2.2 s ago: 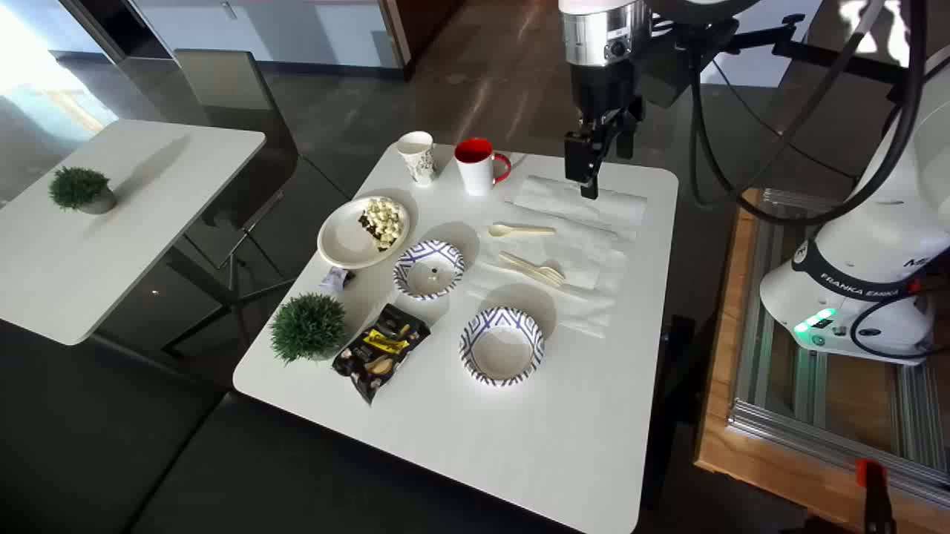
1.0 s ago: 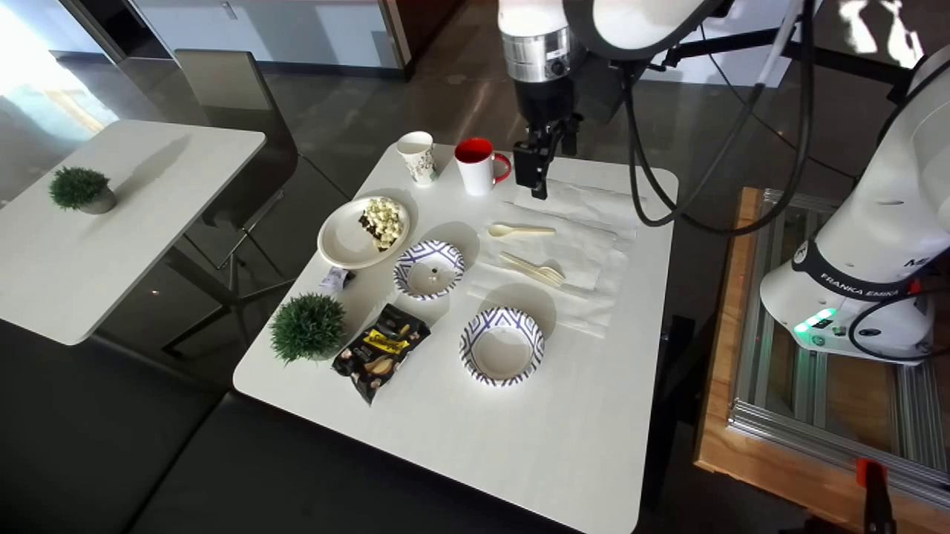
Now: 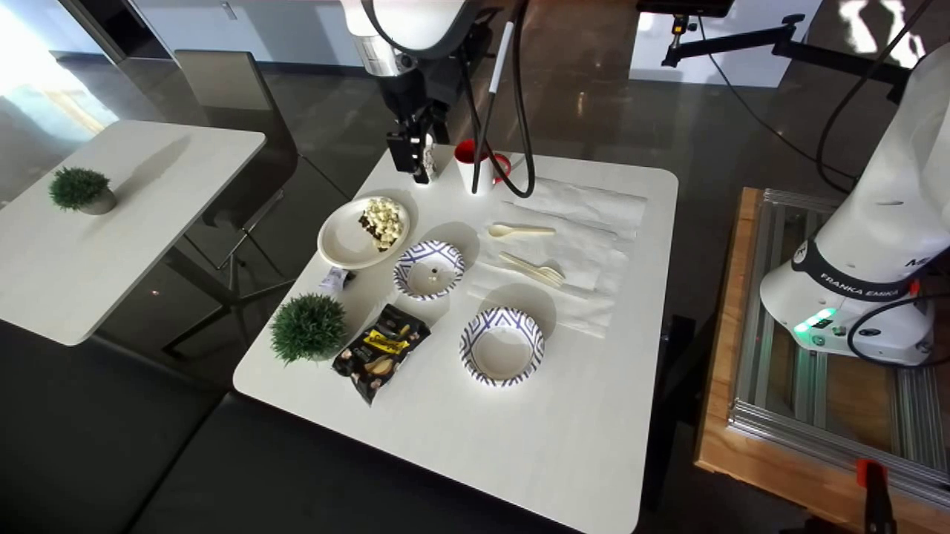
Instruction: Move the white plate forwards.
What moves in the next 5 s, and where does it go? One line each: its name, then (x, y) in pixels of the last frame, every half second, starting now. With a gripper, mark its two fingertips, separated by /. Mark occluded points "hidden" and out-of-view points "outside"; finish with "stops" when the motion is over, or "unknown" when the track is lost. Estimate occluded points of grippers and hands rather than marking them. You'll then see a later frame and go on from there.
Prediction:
gripper: (443, 142)/(424, 179) (441, 141)/(421, 178) (401, 158)/(387, 192) (371, 191)/(364, 210) (345, 215)/(345, 215) (346, 213)/(345, 215) (348, 218)/(347, 219) (347, 225)/(346, 226) stops

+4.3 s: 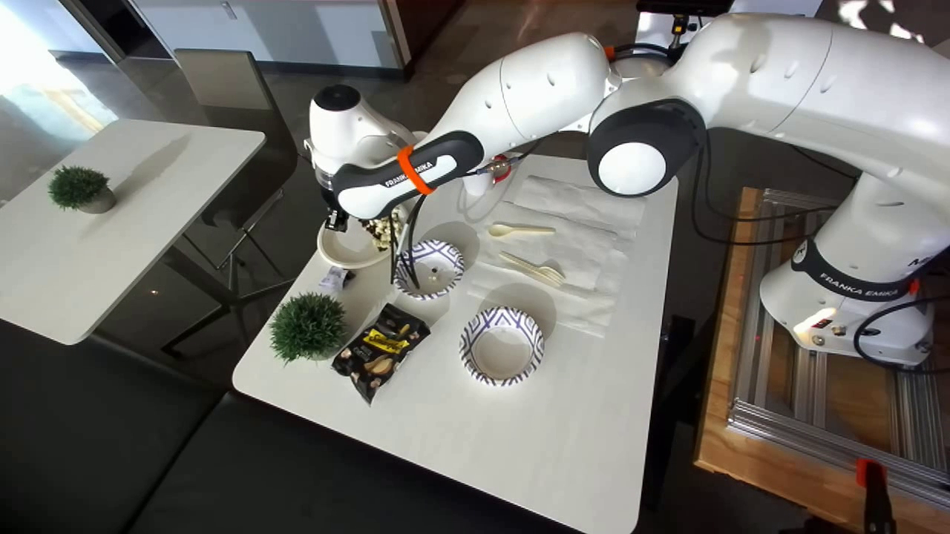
gripper: (343, 229)/(343, 230) (342, 229)/(342, 230) (349, 232)/(348, 233) (353, 233)/(352, 234) (353, 233)/(353, 234) (351, 236)/(351, 237) (356, 235)/(356, 235) (360, 233)/(359, 234) (360, 234)/(359, 235) (362, 234)/(361, 235) (372, 230)/(371, 232)

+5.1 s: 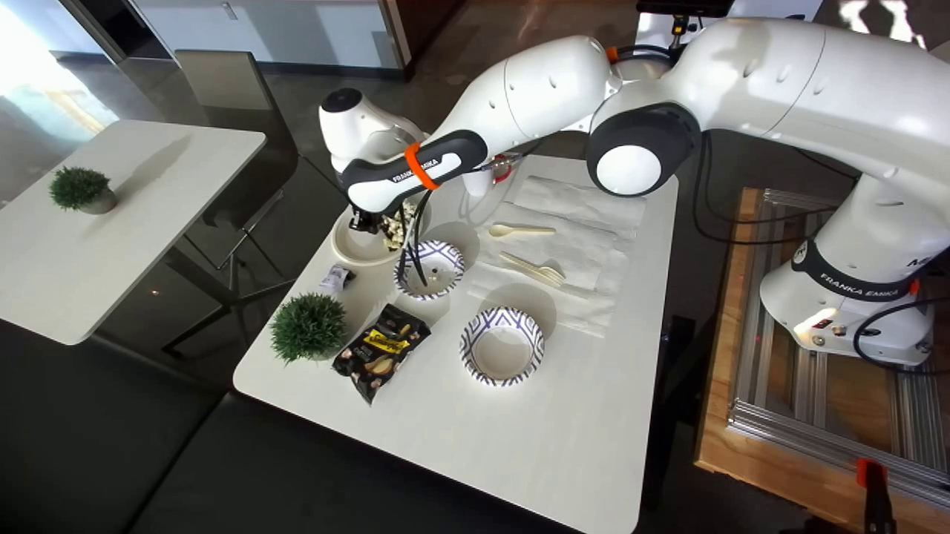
white plate with popcorn: (377, 228) (389, 225) (400, 222) (411, 219) stops
gripper: (374, 230)/(374, 231) (386, 226)/(386, 227) (399, 224)/(398, 225) (409, 222)/(408, 223) (415, 220)/(414, 221) (417, 220)/(417, 220) (399, 226)/(398, 228) (388, 222)/(387, 223) (401, 220)/(401, 220) (434, 237)/(429, 248) (458, 220)/(445, 253)

